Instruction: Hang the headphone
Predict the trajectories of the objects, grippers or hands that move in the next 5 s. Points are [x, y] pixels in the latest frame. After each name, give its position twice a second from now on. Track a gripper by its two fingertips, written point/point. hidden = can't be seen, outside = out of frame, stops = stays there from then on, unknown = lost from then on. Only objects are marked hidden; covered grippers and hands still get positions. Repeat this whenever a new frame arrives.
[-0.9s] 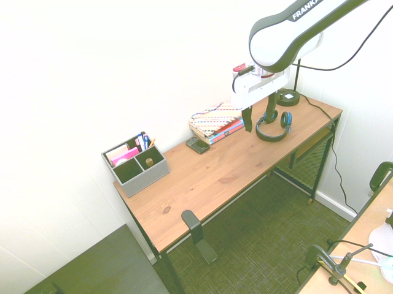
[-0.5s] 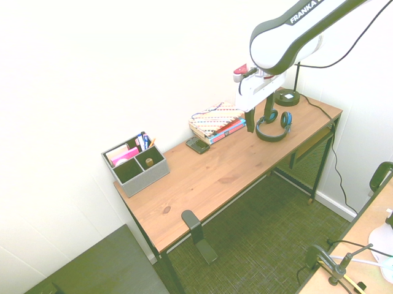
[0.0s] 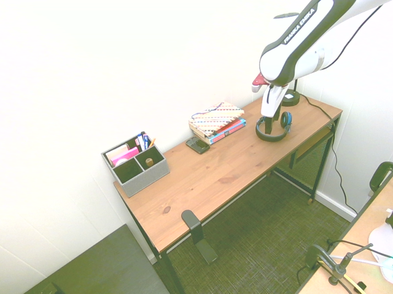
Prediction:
black and blue headphones: [274, 126] [274, 126] [274, 126] [274, 126] [276, 126] [279, 126] [281, 114] [282, 121] [271, 173] [256, 235] [247, 260]
robot gripper: [268, 134]/[276, 121] [269, 144]/[277, 130] [268, 143]/[275, 131] [268, 142]/[274, 133] [270, 141]/[272, 136] [269, 140]/[271, 137] [265, 119]/[268, 116] [257, 123]/[261, 121] [242, 174]/[247, 172] [226, 235]/[231, 233] [220, 264]/[225, 261]

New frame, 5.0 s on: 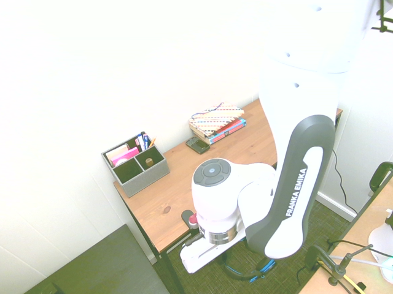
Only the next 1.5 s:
black and blue headphones: [247, 260] [228, 263] [219, 259] [210, 253]
robot gripper: [220, 264]/[225, 261] [204, 267]/[209, 264] [197, 267]/[202, 264] [191, 266]/[195, 263]

